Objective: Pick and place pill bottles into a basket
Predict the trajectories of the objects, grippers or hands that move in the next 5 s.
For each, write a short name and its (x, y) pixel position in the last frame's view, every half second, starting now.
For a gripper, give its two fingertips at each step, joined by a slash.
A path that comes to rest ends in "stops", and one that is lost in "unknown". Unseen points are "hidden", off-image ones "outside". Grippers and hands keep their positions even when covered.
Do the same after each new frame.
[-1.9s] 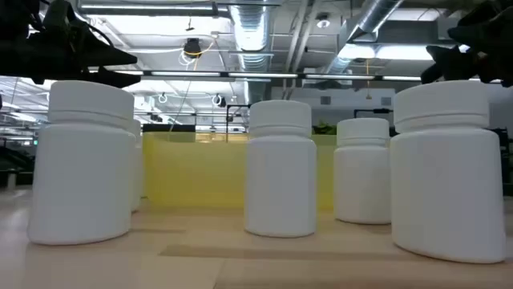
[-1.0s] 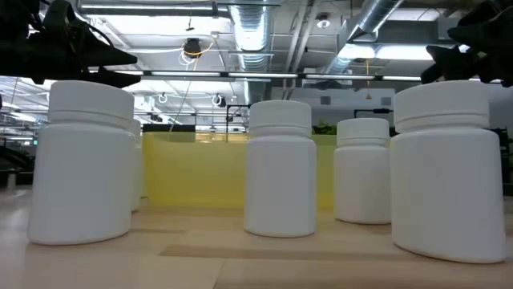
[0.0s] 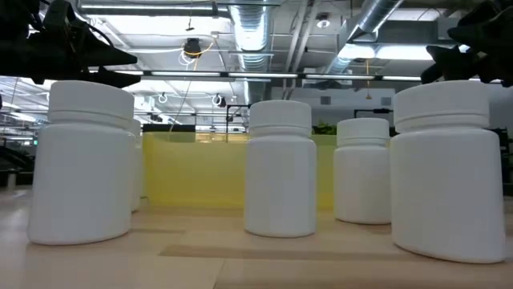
robot's right gripper: (447, 36)/(428, 51) (448, 36)/(428, 51) (447, 37)/(428, 52) (448, 37)/(428, 51) (433, 15)/(417, 31) (408, 10)/(403, 24) (401, 39)/(395, 48) (433, 53)/(421, 66) (464, 86)/(432, 104) (458, 124)/(426, 132) (445, 134)/(414, 139)

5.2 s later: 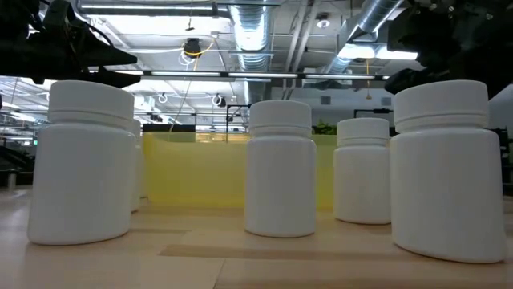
white pill bottle: hidden hidden hidden hidden hidden (396, 124) (369, 85) (337, 89) (305, 94) (277, 107) hidden
robot's right gripper: (443, 133)/(412, 138) (446, 140)/(413, 144) (442, 151)/(409, 153) (437, 152)/(414, 153) (433, 143)/(412, 144) (406, 105)/(389, 109) (374, 66)/(362, 72) (331, 59)/(319, 65) (318, 76)/(305, 82) (284, 89)/(274, 94) (278, 113)/(268, 116)

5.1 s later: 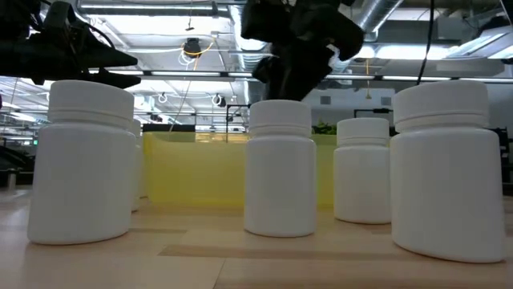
robot's right gripper: (278, 119)/(268, 122) (273, 123)/(262, 126) (271, 125)/(261, 127) (267, 125)/(258, 127) (266, 125)/(258, 127) (280, 142)/(271, 144) (280, 145)/(269, 146) (283, 145)/(269, 146) (279, 115)/(265, 119) (299, 66)/(286, 69) (320, 59)/(312, 62)

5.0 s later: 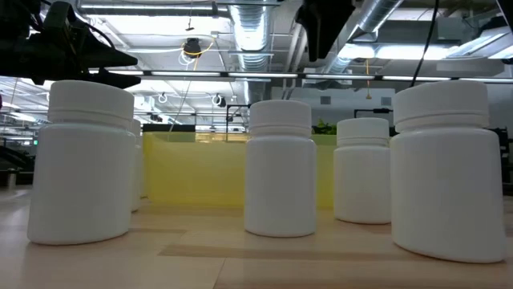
robot's right gripper: (320, 59)/(312, 62) (338, 15)/(335, 22) (357, 31)/(357, 36) (369, 93)/(371, 97) (387, 120)/(382, 121) (378, 132)/(370, 132) (377, 142)/(368, 142) (375, 141)/(367, 142) (367, 127)/(360, 130) (366, 142)/(358, 143) (365, 138)/(357, 140)

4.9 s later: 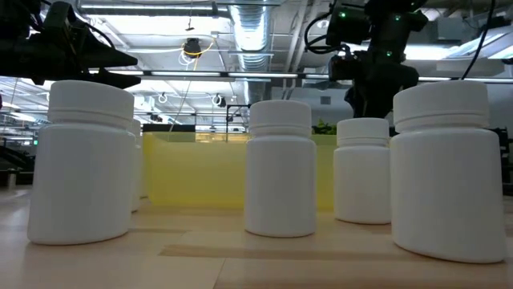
robot's left gripper: (140, 80)/(137, 64) (130, 71)/(116, 53) stops
robot's right gripper: (363, 137)/(355, 139) (370, 139)/(361, 141) (368, 142)/(359, 143) (369, 150)/(360, 151) (369, 150)/(359, 151) (368, 155)/(359, 156) (367, 155)/(358, 156) (372, 172)/(361, 171) (370, 174)/(361, 173) (376, 174)/(367, 173) (379, 158)/(369, 160)

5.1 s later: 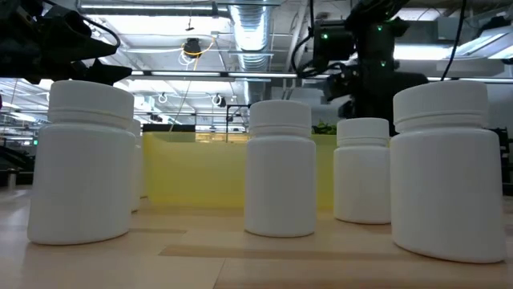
white pill bottle: hidden (366, 118) (351, 96) (335, 104) (318, 115) (310, 118) (313, 135) hidden hidden hidden hidden
robot's right gripper: (378, 153)/(368, 155) (374, 115)/(363, 120) (355, 88)/(343, 95) (343, 103)/(332, 109) (322, 113)/(313, 119) (313, 117)/(307, 122) (316, 131)/(311, 134) (321, 154)/(316, 156) (332, 170)/(326, 170) stops

